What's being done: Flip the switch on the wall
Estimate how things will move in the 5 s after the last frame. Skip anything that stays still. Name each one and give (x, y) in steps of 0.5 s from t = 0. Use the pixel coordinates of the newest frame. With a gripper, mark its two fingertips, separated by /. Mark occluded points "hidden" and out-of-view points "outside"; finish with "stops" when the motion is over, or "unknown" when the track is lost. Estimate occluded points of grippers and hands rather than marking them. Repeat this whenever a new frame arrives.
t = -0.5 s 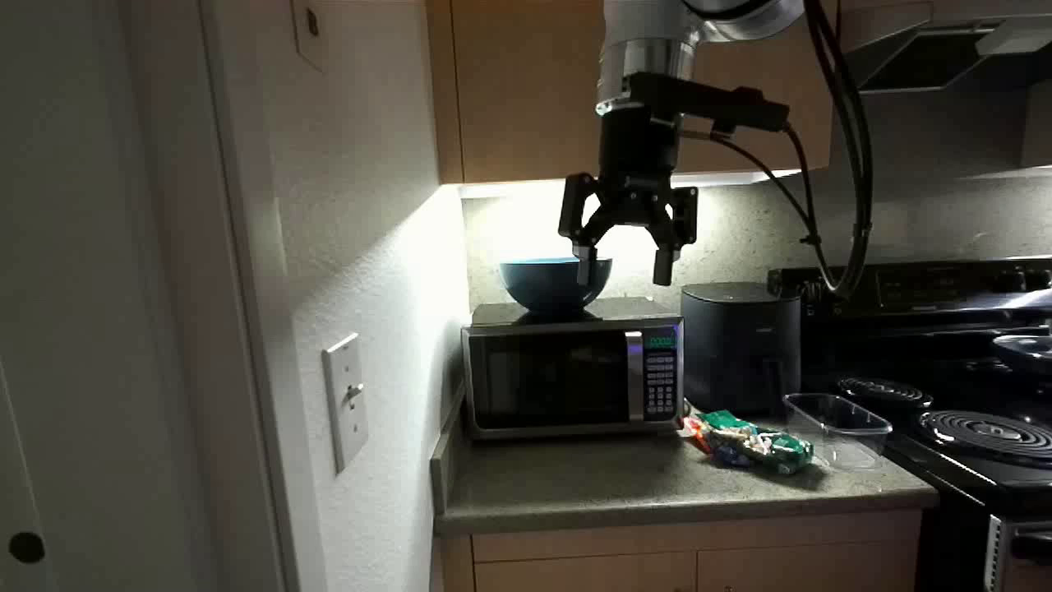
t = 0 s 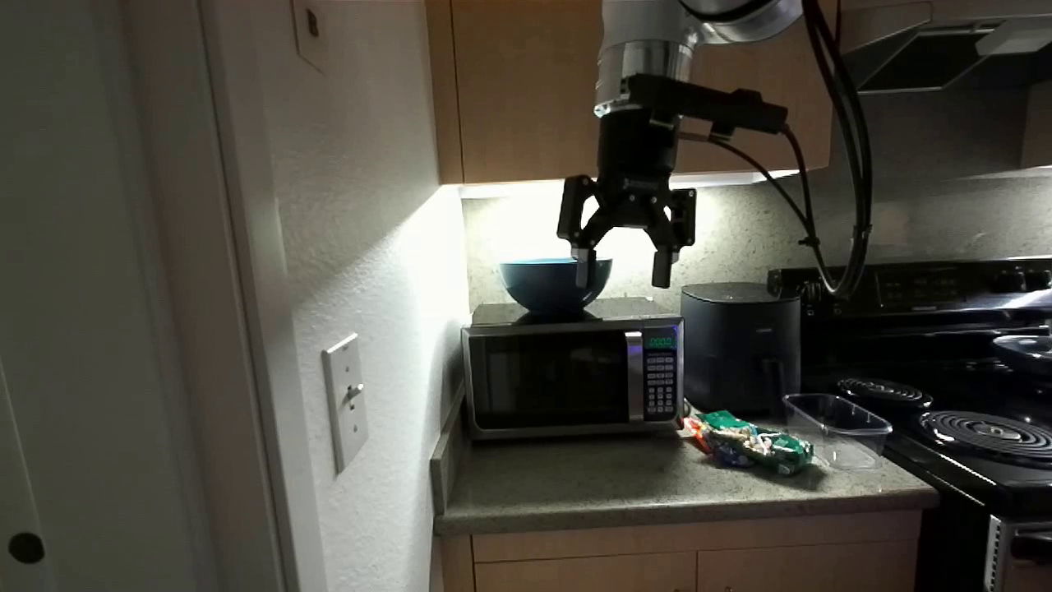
black robot gripper: (584, 286)/(661, 286) (557, 324)/(632, 318) (530, 363)/(603, 351) (472, 393)/(547, 384) (421, 408)/(503, 408) (402, 408)/(488, 413) (379, 406)/(468, 416) (356, 404)/(447, 420) (364, 377)/(452, 400) (385, 342)/(468, 372) (373, 373)/(461, 405)

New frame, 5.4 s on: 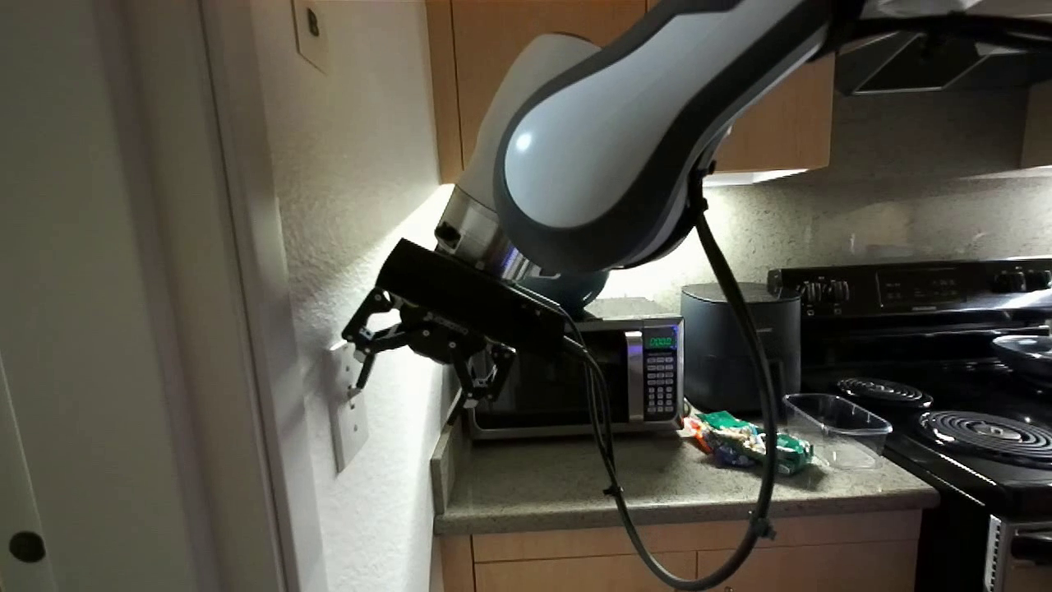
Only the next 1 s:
black robot gripper: (360, 388)/(449, 424) (368, 405)/(458, 438) (382, 422)/(471, 452)

